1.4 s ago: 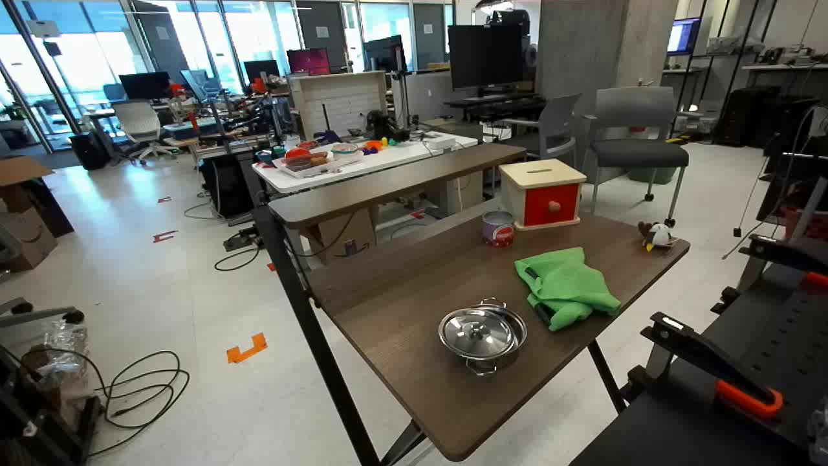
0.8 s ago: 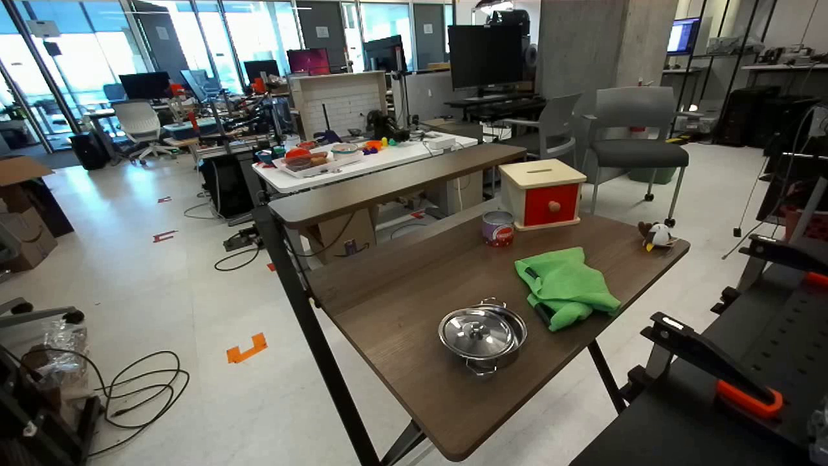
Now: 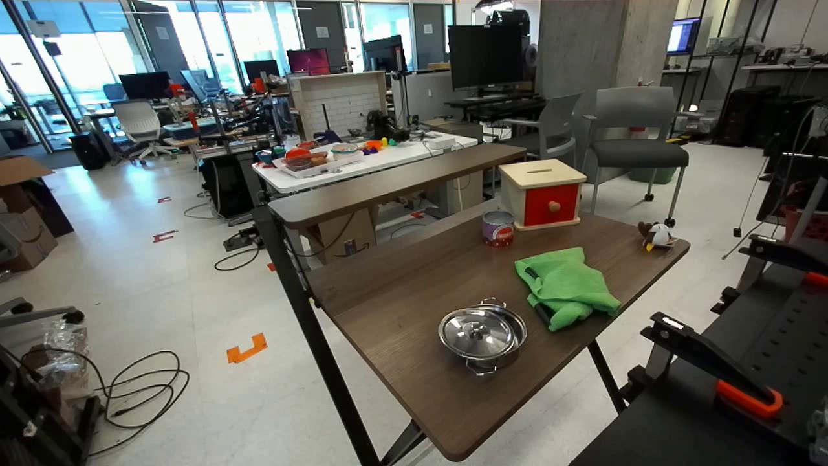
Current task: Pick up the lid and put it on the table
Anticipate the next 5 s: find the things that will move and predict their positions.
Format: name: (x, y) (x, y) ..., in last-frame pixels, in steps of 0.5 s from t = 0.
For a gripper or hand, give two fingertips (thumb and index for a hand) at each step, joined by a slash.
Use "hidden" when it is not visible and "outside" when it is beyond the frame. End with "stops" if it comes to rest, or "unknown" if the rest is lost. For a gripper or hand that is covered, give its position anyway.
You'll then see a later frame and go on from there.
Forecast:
steel pot lid: (476, 333) (476, 333) (476, 333) (476, 333) (476, 333) (476, 333) (476, 333) (470, 329) (457, 309) (442, 282) (428, 264)
black robot gripper: outside outside outside outside (499, 300)/(567, 280) (475, 322)/(542, 299) (459, 344)/(509, 322) (461, 336)/(484, 326) (452, 312)/(466, 307) (438, 285)/(452, 281) (424, 268)/(438, 264)

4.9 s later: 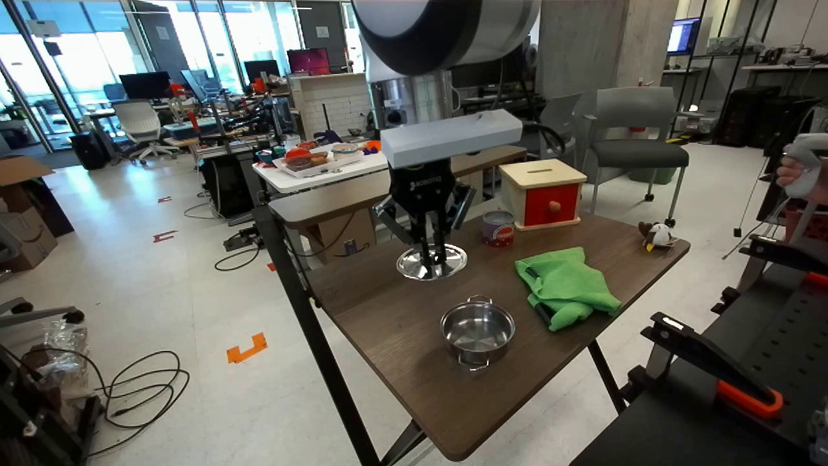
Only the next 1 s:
steel pot lid: (431, 261) (419, 272) (408, 282)
black robot gripper: (427, 265)/(441, 261) (415, 276)/(429, 272) (404, 286)/(417, 282)
human hand: (820, 158)/(784, 160) (811, 177)/(774, 172) (802, 195)/(763, 184)

